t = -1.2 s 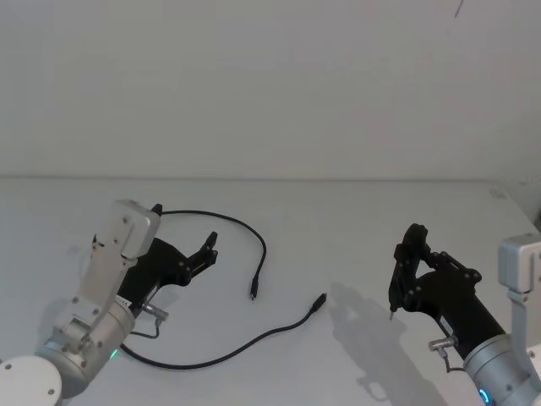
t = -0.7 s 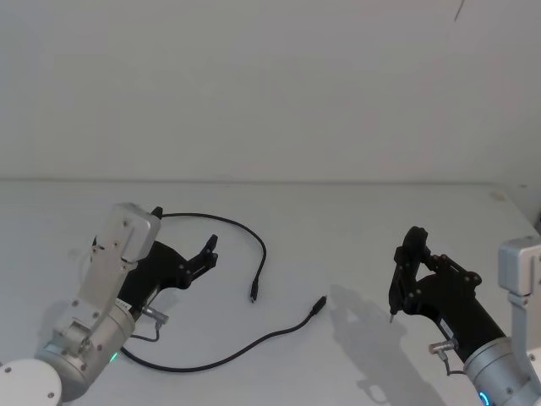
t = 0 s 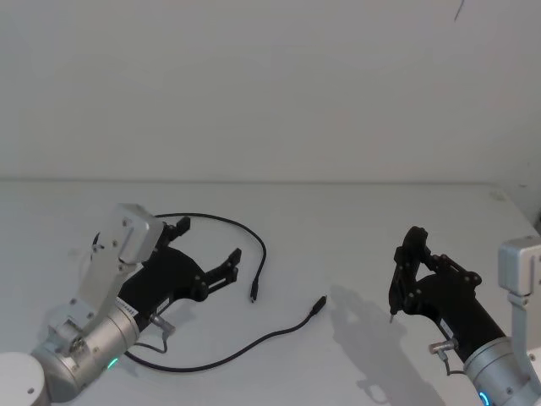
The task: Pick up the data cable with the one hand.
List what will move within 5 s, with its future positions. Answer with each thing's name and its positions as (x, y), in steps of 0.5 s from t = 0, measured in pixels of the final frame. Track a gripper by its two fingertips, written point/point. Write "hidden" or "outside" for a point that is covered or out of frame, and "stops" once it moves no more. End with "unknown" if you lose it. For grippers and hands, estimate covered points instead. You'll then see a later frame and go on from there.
black data cable: (196, 292) (196, 292) (196, 292) (196, 292) (196, 292) (196, 292) (197, 292) (195, 290) (192, 287) (188, 284) (183, 281)
robot's left gripper: (189, 216)/(239, 249) (215, 257)/(256, 296) (236, 306)/(268, 350) (246, 313)/(278, 357) (250, 314)/(286, 355) (261, 321)/(286, 351) (268, 331)/(277, 342) (270, 335)/(272, 338) (262, 331)/(264, 334) (250, 311)/(252, 314) (244, 311)/(247, 314)

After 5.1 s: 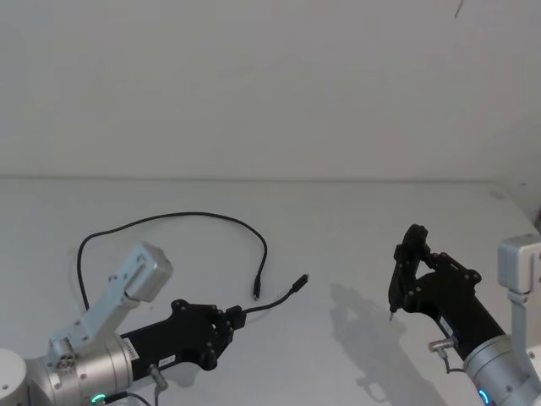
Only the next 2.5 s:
black test pen: (406, 266) (386, 247) (357, 235) (337, 239) (331, 231) (331, 232)
robot's right gripper: (401, 252)/(417, 247) (384, 222)/(400, 219) (353, 214)/(368, 211) (337, 219)/(351, 218) (331, 210)/(345, 210) (331, 211)/(345, 211)

